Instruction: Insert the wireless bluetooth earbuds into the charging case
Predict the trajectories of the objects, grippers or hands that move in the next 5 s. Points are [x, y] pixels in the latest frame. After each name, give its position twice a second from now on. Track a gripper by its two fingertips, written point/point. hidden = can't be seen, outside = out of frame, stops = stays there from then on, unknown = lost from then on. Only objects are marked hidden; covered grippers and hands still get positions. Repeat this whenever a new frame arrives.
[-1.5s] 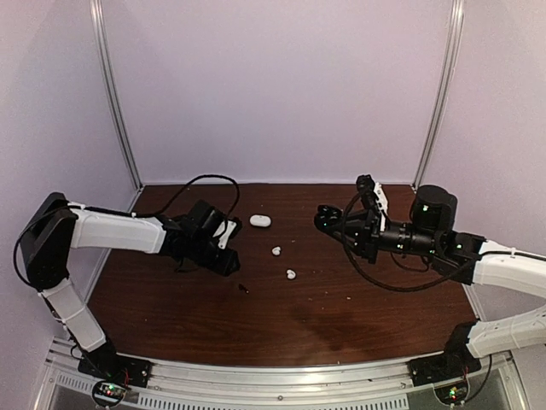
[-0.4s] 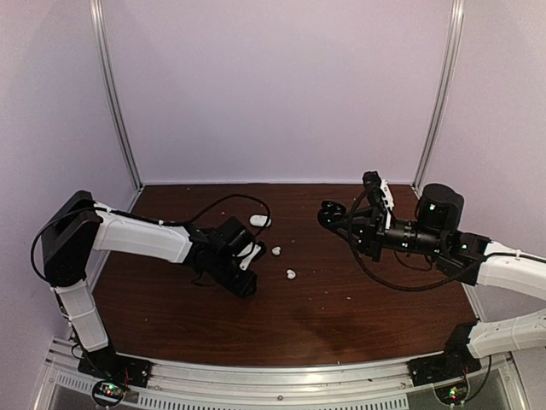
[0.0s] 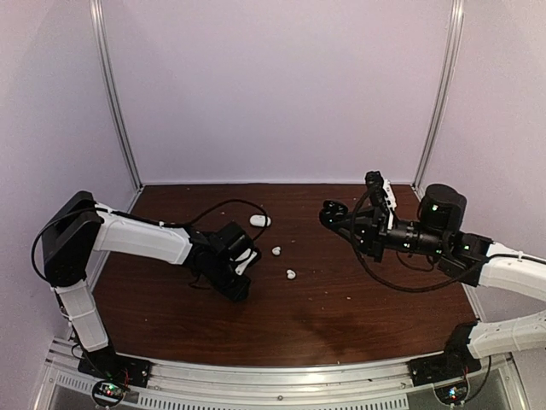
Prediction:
black earbud: hidden hidden hidden [248, 286] [248, 287] [246, 285] [245, 284] [244, 284] [242, 284] [238, 276] [239, 282]
left gripper: [238, 302]/[247, 296] [241, 296]/[250, 291] [244, 291]/[254, 286] [247, 286]/[257, 281] [245, 288]/[255, 283] [245, 285]/[255, 281] [246, 283]/[257, 279] [244, 286]/[253, 283] [242, 285]/[250, 282] [239, 275]/[245, 272] [238, 281]/[244, 278]

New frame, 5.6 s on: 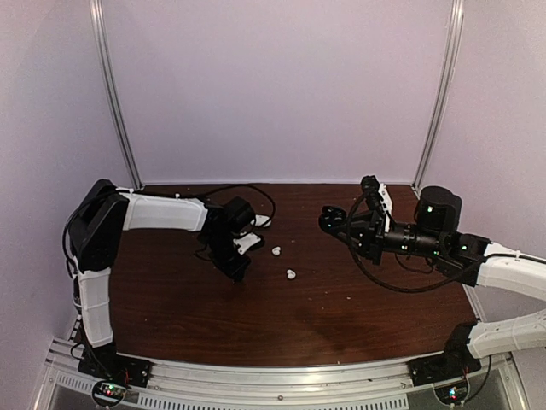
black earbud: [235, 282] [233, 284] [231, 284] [230, 284] [231, 283] [237, 253] [241, 224] [252, 218] [263, 220] [269, 222] [272, 223]
black round charging case: [332, 219] [332, 219] [332, 219] [332, 219] [332, 219] [328, 219] [307, 227] [285, 230] [278, 228] stops
left gripper: [235, 281]/[241, 278] [234, 282]/[240, 279] [232, 283]/[238, 281] [230, 283]/[236, 281] [231, 282]/[236, 281] [236, 252]/[242, 248] [240, 221]/[245, 216] [252, 214]/[256, 209] [264, 216]/[268, 211] [269, 218]/[273, 213] [272, 220]/[275, 215]
right gripper: [327, 229]/[331, 220] [327, 229]/[331, 220] [327, 229]/[331, 220] [327, 229]/[331, 220] [327, 229]/[331, 219] [322, 229]/[327, 220] [304, 237]/[309, 228] [283, 240]/[288, 231] [276, 238]/[282, 229] stops

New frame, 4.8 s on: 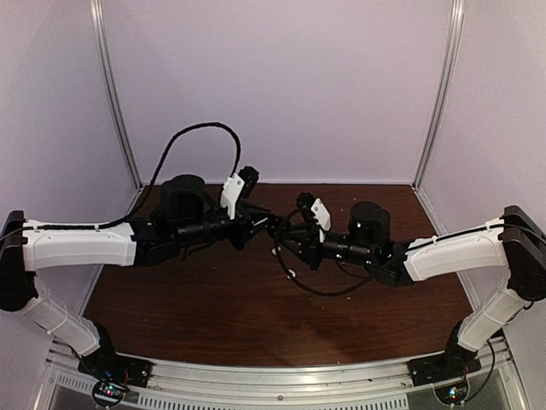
black round charging case: [277, 227] [277, 227] [277, 228] [278, 228] [281, 234] [284, 248] [287, 268] [286, 273] [283, 283] [280, 288] [278, 290]
left gripper: [270, 220]/[274, 214] [273, 220]/[277, 215] [280, 225]/[283, 220] [285, 226]/[288, 222] [278, 224]/[272, 212] [268, 231]/[259, 210] [260, 263]/[261, 233] [269, 301]/[278, 267] [270, 305]/[283, 273] [272, 307]/[284, 278] [274, 305]/[285, 281]
right gripper: [276, 237]/[281, 229] [276, 237]/[281, 229] [276, 237]/[281, 229] [276, 237]/[281, 229] [279, 244]/[284, 235] [283, 259]/[286, 249] [286, 278]/[288, 268] [286, 283]/[288, 272] [284, 293]/[285, 282] [282, 297]/[282, 285] [280, 299]/[280, 287]

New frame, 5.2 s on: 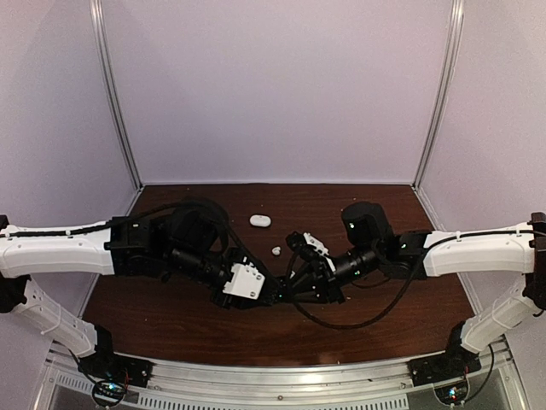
black round charging case: [278, 290] [278, 286] [283, 272] [289, 262] [290, 263] [292, 256] [316, 248] [339, 241] [350, 242] stops
left gripper: [275, 304]/[286, 282] [272, 304]/[283, 277] [269, 291]/[271, 248] [270, 289]/[264, 239] [282, 297]/[281, 253] [280, 302]/[286, 263] [270, 268]/[277, 241] [260, 233]/[268, 220] [260, 217]/[269, 209] [264, 222]/[273, 214] [263, 229]/[272, 221]
right gripper: [280, 299]/[280, 287] [279, 296]/[280, 284] [283, 283]/[285, 271] [288, 273]/[291, 262] [289, 274]/[292, 263] [291, 265]/[294, 253] [314, 255]/[317, 245] [337, 246]/[339, 236] [349, 246]/[349, 237] [350, 248]/[348, 238] [354, 243]/[348, 232]

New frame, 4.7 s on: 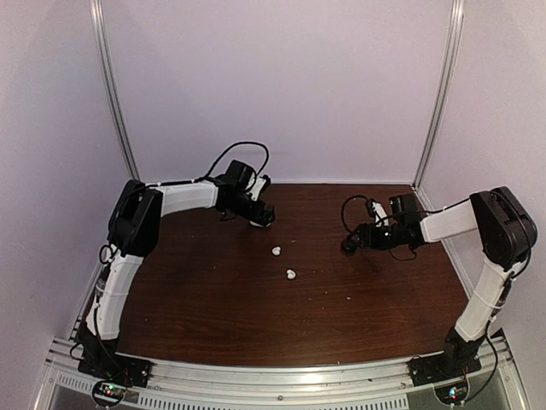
white oval charging case: [260, 221] [259, 224] [248, 238] [241, 258] [240, 273] [240, 273] [239, 277] [252, 297] hidden hidden hidden
left gripper: [265, 226]/[274, 218] [261, 231]/[270, 223] [249, 246]/[257, 238] [238, 263]/[247, 255] [232, 276]/[242, 268] [236, 282]/[244, 268] [239, 287]/[245, 272] [251, 305]/[257, 292] [267, 314]/[274, 302] [276, 305]/[282, 294] [269, 293]/[275, 279]
right gripper: [351, 247]/[347, 237] [356, 240]/[348, 229] [359, 237]/[348, 226] [356, 232]/[346, 223] [351, 226]/[343, 218] [348, 226]/[341, 219] [345, 225]/[340, 220] [343, 230]/[339, 224] [331, 246]/[329, 240] [322, 260]/[320, 254] [321, 268]/[321, 250]

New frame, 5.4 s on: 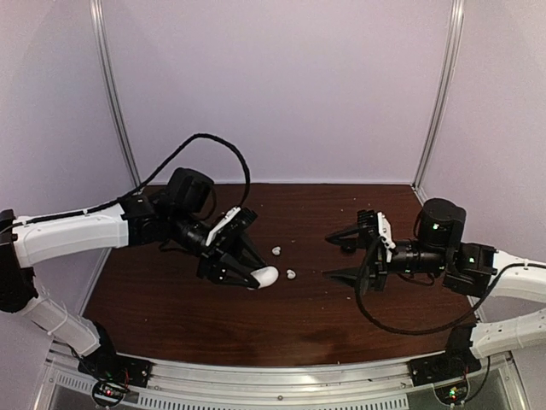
white oval charging case: [262, 278] [264, 290] [269, 303] [270, 306] [283, 287] [300, 254] [301, 246] [300, 249] [303, 245] [304, 241] [306, 240]
left gripper: [258, 285]/[266, 267] [260, 297]/[270, 280] [265, 308]/[276, 292] [267, 310]/[280, 294] [253, 275]/[259, 244] [260, 255]/[259, 216] [284, 262]/[284, 237] [293, 258]/[293, 241] [296, 254]/[296, 238] [297, 250]/[297, 234] [299, 249]/[299, 233]
right gripper: [322, 273]/[324, 238] [292, 305]/[287, 267] [278, 320]/[271, 292] [273, 316]/[269, 299] [286, 296]/[286, 281] [302, 264]/[310, 248] [303, 256]/[314, 239] [304, 262]/[312, 240] [309, 263]/[314, 237] [304, 260]/[315, 236] [303, 255]/[316, 235]

